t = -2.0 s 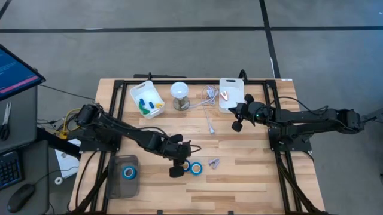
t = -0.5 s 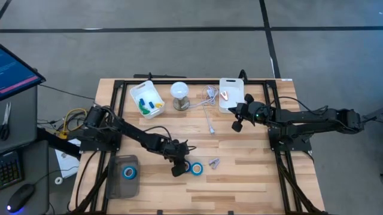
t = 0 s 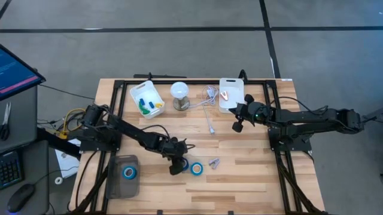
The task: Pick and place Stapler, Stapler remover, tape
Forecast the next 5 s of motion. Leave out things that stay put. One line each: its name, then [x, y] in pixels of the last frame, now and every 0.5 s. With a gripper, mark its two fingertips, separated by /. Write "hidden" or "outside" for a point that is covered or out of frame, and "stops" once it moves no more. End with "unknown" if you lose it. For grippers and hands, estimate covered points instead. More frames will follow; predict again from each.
dark blue tape roll: [183, 164] [161, 147] hidden hidden hidden hidden [118, 176] stops
wide blue tape roll: [129, 173] [129, 173] [129, 173] hidden hidden hidden [121, 172] stops
robot's left gripper: [184, 160]/[184, 161] [163, 142]/[163, 143] [131, 159]/[132, 159] [121, 165]/[121, 165] [122, 164]/[124, 165] [114, 167]/[117, 172] [114, 171]/[117, 174] [142, 167]/[144, 168] [152, 158]/[152, 159] [158, 145]/[158, 146] [178, 139]/[178, 139]

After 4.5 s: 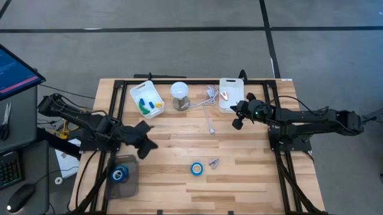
robot's left gripper: [157, 147]/[158, 148] [177, 138]/[177, 138] [192, 141]/[192, 141] [192, 142]/[192, 142] [187, 139]/[187, 139] [175, 130]/[175, 130] [164, 127]/[164, 127] stops
robot's right gripper: [230, 107]/[230, 107] [230, 107]/[230, 107] [231, 108]/[231, 108] [226, 124]/[226, 124] [225, 138]/[225, 138] [226, 148]/[226, 148] [231, 148]/[231, 148] [227, 149]/[227, 149] [218, 158]/[217, 157] [216, 168]/[214, 163] [214, 166]/[214, 165]

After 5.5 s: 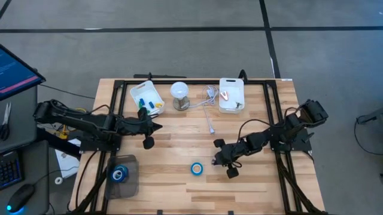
small purple stapler: [215, 162] [215, 162] [215, 162] [215, 162] [215, 162] [214, 156] [213, 145] [219, 125] [224, 106] [227, 94] hidden
robot's right gripper: [214, 165]/[214, 164] [215, 165]/[215, 162] [217, 166]/[216, 163] [215, 165]/[214, 162] [215, 166]/[214, 161] [214, 164]/[214, 164] [214, 144]/[214, 144] [227, 99]/[227, 99] [228, 94]/[228, 94] [228, 93]/[228, 93] [220, 93]/[223, 90]

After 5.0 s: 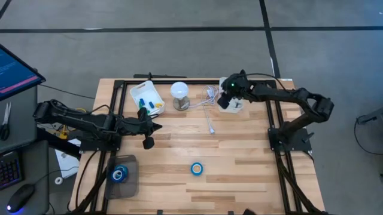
robot's left gripper: [162, 127]/[162, 127] [164, 126]/[164, 126] [176, 130]/[176, 130] [191, 140]/[191, 140] [192, 149]/[192, 149] [196, 154]/[196, 154] [197, 154]/[197, 154] [195, 154]/[196, 160] [194, 158]/[196, 165] [194, 162]/[195, 169] [195, 162]/[196, 169]
robot's right gripper: [220, 93]/[223, 90] [214, 110]/[214, 109] [222, 112]/[222, 112] [229, 114]/[229, 114] stops

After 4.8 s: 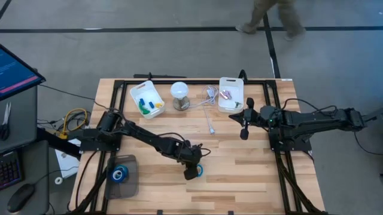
light blue tape roll: [197, 170] [196, 169] [186, 164] [163, 152] [152, 157] [142, 162] [133, 165] stops
robot's left gripper: [194, 161]/[196, 167] [195, 164]/[196, 167] [192, 156]/[192, 156] [162, 147]/[162, 148] [130, 164]/[131, 165] [126, 171]/[126, 171] [127, 162]/[132, 166] [136, 157]/[137, 159] [142, 144]/[142, 144] [147, 146]/[147, 146] [157, 134]/[157, 134]
robot's right gripper: [229, 116]/[229, 116] [229, 116]/[229, 116] [229, 116]/[229, 116] [229, 116]/[229, 116] [229, 116]/[229, 116] [229, 116]/[229, 116] [229, 116]/[229, 116] [229, 116]/[229, 116] [229, 119]/[229, 119] [228, 124]/[228, 124] [228, 125]/[228, 125]

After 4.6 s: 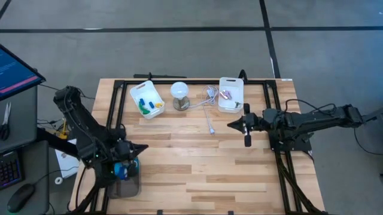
robot's left gripper: [148, 146]/[148, 146] [161, 132]/[161, 132] [167, 107]/[167, 107] [147, 104]/[147, 104] [140, 106]/[140, 106] [140, 108]/[140, 108] [140, 109]/[140, 109] [142, 111]/[142, 111] [147, 115]/[147, 115] stops
robot's right gripper: [228, 125]/[228, 125] [228, 123]/[228, 123] [229, 115]/[229, 115] [240, 108]/[240, 108] [244, 107]/[244, 107] [251, 110]/[251, 110] [263, 109]/[263, 109] [254, 109]/[254, 109] [248, 107]/[248, 107] [242, 112]/[242, 112] [241, 115]/[241, 115]

